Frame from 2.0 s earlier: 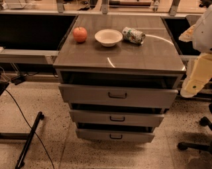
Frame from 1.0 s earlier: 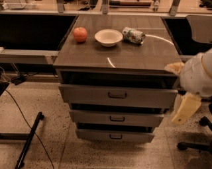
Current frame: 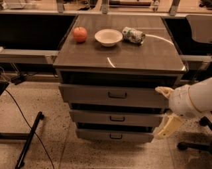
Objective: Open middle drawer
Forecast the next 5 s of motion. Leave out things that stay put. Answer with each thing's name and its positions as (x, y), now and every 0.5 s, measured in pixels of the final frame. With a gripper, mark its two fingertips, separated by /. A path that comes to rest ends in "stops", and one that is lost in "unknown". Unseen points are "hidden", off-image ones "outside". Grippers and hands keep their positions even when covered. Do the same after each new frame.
robot gripper: (156, 89)/(155, 136) (153, 96)/(152, 141) (149, 102)/(150, 145) (145, 107)/(148, 149) (140, 112)/(146, 152) (140, 110)/(144, 149) (140, 109)/(144, 146) (139, 109)/(143, 144) (138, 109)/(142, 142) (137, 109)/(140, 138) (136, 112)/(137, 131)

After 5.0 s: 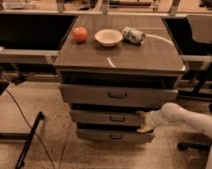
grey drawer with black handle: (117, 115) (117, 117) (117, 118) (117, 120) (117, 120) (117, 120) (117, 120) (117, 120) (117, 120) (116, 122) (116, 124)
robot gripper: (136, 112)/(137, 131) (138, 113)/(140, 138) (139, 114)/(142, 145) (138, 116)/(143, 151) (135, 114)/(139, 149) (134, 113)/(137, 144) (134, 117)/(136, 139) (136, 118)/(137, 138) (136, 120)/(136, 135) (135, 124)/(136, 136) (134, 128)/(135, 141)

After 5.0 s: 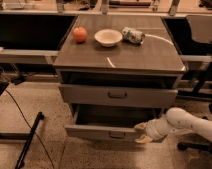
grey drawer with black handle: (116, 124) (116, 126) (116, 128) stops
robot gripper: (134, 128)/(135, 141) (132, 133)/(134, 147) (132, 137)/(133, 152) (133, 136)/(135, 151) (133, 131)/(135, 145) (134, 124)/(136, 138) (135, 124)/(136, 127) (132, 123)/(132, 126) (127, 124)/(128, 127) (124, 130)/(125, 132) (123, 134)/(124, 137)

